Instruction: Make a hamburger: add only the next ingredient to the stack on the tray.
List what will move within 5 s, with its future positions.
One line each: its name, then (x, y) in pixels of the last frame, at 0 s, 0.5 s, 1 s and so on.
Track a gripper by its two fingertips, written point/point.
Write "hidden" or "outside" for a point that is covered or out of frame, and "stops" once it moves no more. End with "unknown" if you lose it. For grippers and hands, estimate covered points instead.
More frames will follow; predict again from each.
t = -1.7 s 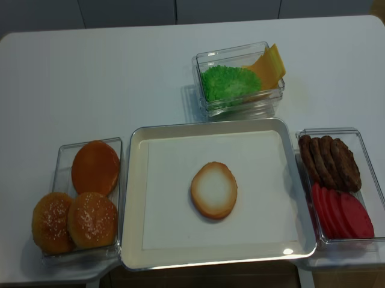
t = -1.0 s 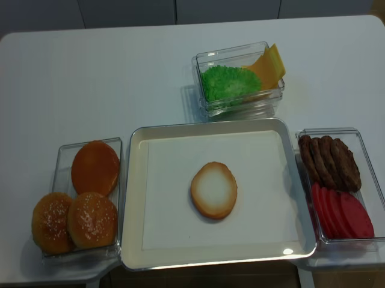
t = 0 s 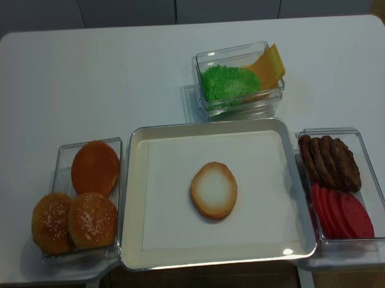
red tomato slice: (321, 210) (321, 210) (321, 210) (321, 210) (321, 210) (321, 210) (321, 210) (321, 210) (322, 209) (323, 209) (326, 202)
black robot gripper: outside outside outside (355, 188)/(376, 185) (318, 205)/(337, 200) (311, 207)/(327, 202) (310, 206)/(323, 202) (313, 204)/(321, 202) (314, 203)/(322, 201) (316, 201)/(322, 199) (323, 190)/(334, 192)

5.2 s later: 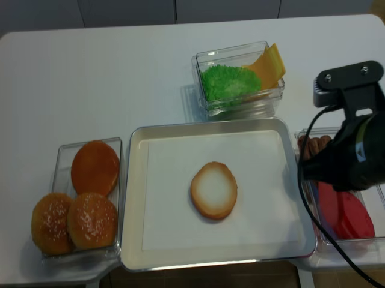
red tomato slice: (328, 200) (314, 170) (289, 156) (248, 165) (232, 170) (229, 173) (221, 183) (217, 187) stops
black robot gripper: (327, 186)/(339, 188) (314, 155)/(326, 157) (289, 143)/(300, 144) (245, 158)/(254, 158) (226, 167)/(235, 165) (222, 172)/(231, 168) (217, 178)/(231, 170) (225, 173)/(244, 163) (294, 135)/(319, 131) (360, 145)/(384, 146) outside

